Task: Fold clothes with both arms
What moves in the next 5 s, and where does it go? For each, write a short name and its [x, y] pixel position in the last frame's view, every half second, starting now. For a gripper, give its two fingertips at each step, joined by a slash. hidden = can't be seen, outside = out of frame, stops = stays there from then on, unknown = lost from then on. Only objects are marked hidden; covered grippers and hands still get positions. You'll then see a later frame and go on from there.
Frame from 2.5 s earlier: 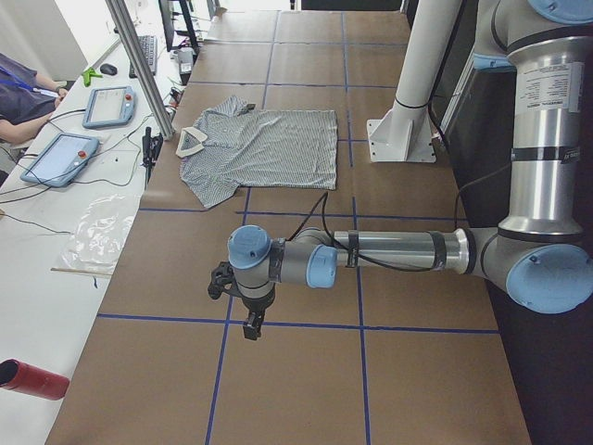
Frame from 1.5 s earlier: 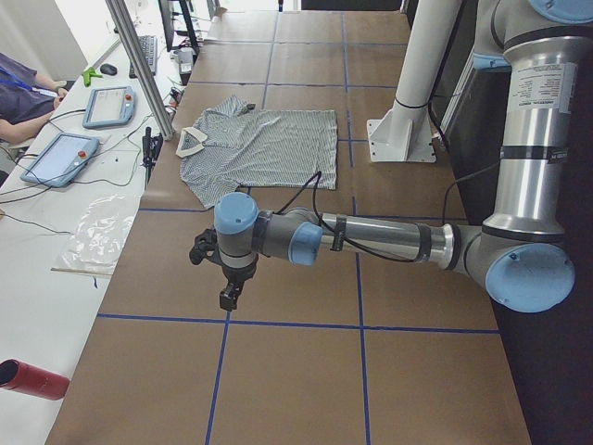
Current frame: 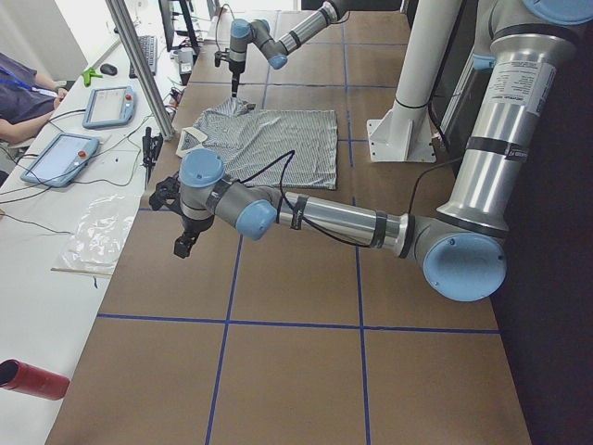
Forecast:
robot's left gripper: [186, 254]/[204, 228] [186, 252]/[205, 227] [190, 252]/[208, 226] [195, 253]/[212, 227] [195, 252]/[212, 226] [195, 252]/[212, 226] stops
robot's right gripper: [235, 99]/[237, 88] [236, 103]/[237, 93] [236, 103]/[237, 95] [235, 103]/[236, 98] [232, 101]/[232, 101] [230, 100]/[230, 99] [228, 99]/[227, 91] [228, 101]/[227, 91] [232, 102]/[231, 93] [233, 102]/[232, 97] [230, 99]/[230, 99]

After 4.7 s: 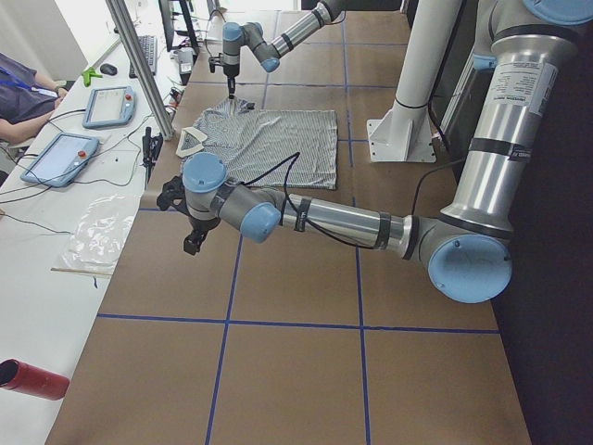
robot's left gripper: [197, 249]/[214, 223] [197, 248]/[214, 222] [197, 249]/[215, 223] [197, 248]/[215, 222] [196, 247]/[214, 221] [188, 223]/[205, 198] [203, 190]/[209, 167] [204, 202]/[206, 182] [212, 208]/[213, 190] [211, 211]/[212, 193] [209, 213]/[211, 197]
robot's right gripper: [232, 100]/[232, 99] [229, 99]/[229, 99] [232, 103]/[232, 103] [224, 115]/[224, 115] [223, 119]/[222, 115] [227, 118]/[227, 107] [247, 95]/[248, 84] [255, 84]/[257, 74] stops

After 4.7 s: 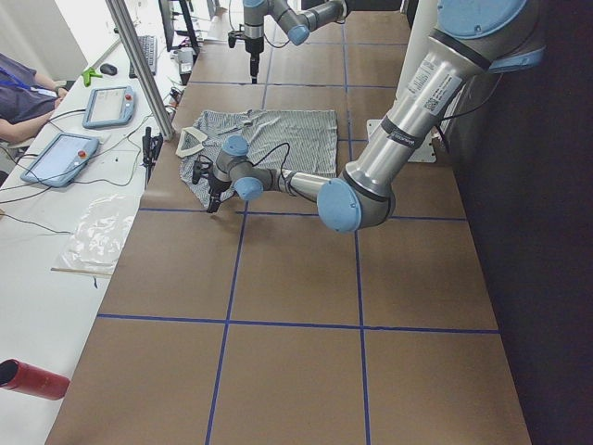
robot's left gripper: [210, 213]/[212, 196] [209, 211]/[211, 198] [209, 204]/[209, 201] [210, 184]/[210, 183] [218, 158]/[218, 157] [216, 151]/[216, 151] [217, 151]/[216, 142] [229, 153]/[229, 134] [255, 161]/[258, 142] [270, 167]/[272, 147] [271, 166]/[273, 146]
robot's right gripper: [255, 85]/[257, 75] [255, 86]/[257, 76] [255, 87]/[256, 78] [254, 87]/[256, 78] [255, 87]/[256, 78] [255, 87]/[257, 78] [255, 88]/[257, 78] [260, 86]/[263, 77] [295, 90]/[298, 81] [324, 104]/[328, 95] [335, 114]/[337, 104]

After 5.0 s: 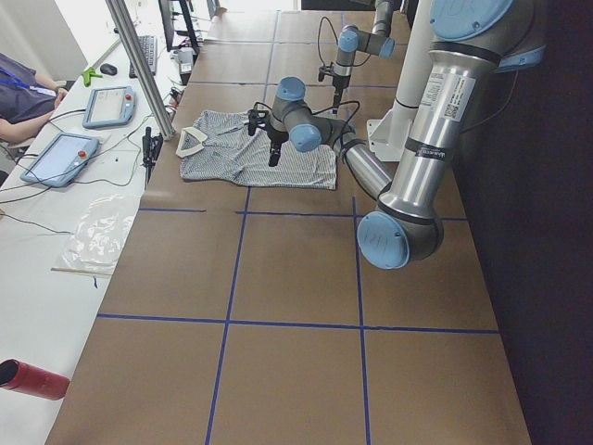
robot's left gripper: [271, 166]/[273, 146] [271, 164]/[273, 144] [271, 165]/[273, 145] [271, 164]/[273, 144] [271, 164]/[273, 144] [286, 167]/[284, 147] [325, 179]/[317, 162] [334, 190]/[325, 175] [336, 194]/[327, 179] [334, 191]/[328, 181] [331, 184]/[331, 184]
robot's right gripper: [335, 114]/[337, 104] [332, 118]/[335, 107] [330, 118]/[332, 108] [331, 119]/[332, 113] [331, 117]/[331, 116] [329, 113]/[329, 113] [329, 111]/[329, 111] [328, 110]/[328, 110] stops

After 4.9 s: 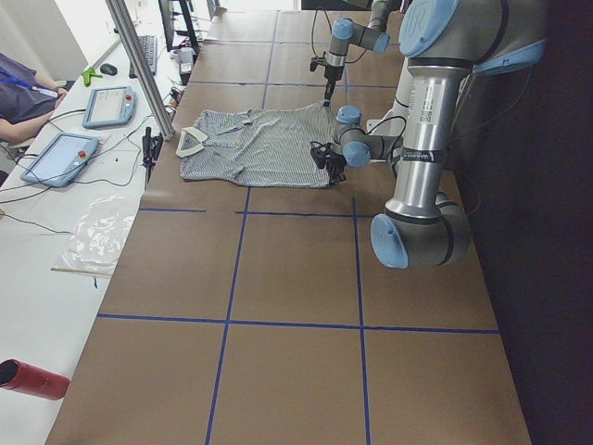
striped polo shirt: [260, 146] [272, 144] [284, 141] [295, 139] [282, 143] [269, 147] [266, 147] [263, 147] stops
robot's left gripper: [332, 186]/[331, 184] [335, 176]/[335, 176] [363, 153]/[363, 153] [369, 141]/[369, 141] [335, 140]/[335, 140] [294, 149]/[294, 149] [253, 170]/[253, 170] [239, 179]/[239, 179] [238, 180]/[238, 180] [235, 180]/[235, 180] [235, 176]/[234, 176]
robot's right gripper: [327, 108]/[327, 107] [329, 104]/[329, 103] [343, 87]/[343, 87] [347, 83]/[347, 83] [307, 83]/[307, 82] [267, 92]/[267, 92] [244, 106]/[244, 106] [235, 108]/[235, 108] [230, 108]/[230, 107] stops

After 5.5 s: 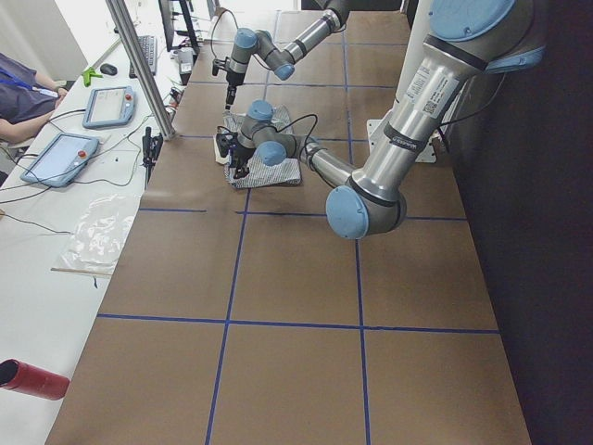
striped polo shirt: [260, 150] [260, 150] [260, 150] [260, 150] [260, 150] [260, 150] [266, 146] [279, 135] [293, 123] [308, 117] [320, 114]
robot's left gripper: [236, 178]/[233, 170] [239, 176]/[235, 158] [243, 164]/[240, 145] [245, 161]/[241, 141] [245, 159]/[242, 139] [247, 160]/[243, 140] [247, 160]/[244, 140] [247, 159]/[244, 139] [249, 156]/[246, 136] [256, 154]/[252, 133] [285, 151]/[279, 132]
robot's right gripper: [228, 111]/[229, 105] [240, 109]/[240, 99] [269, 108]/[268, 98] [282, 112]/[281, 101] [284, 113]/[283, 104] [284, 112]/[283, 110] [284, 110]/[284, 110] [296, 101]/[296, 101] [332, 84]/[332, 84] [360, 84]/[359, 83] [344, 82]/[342, 78]

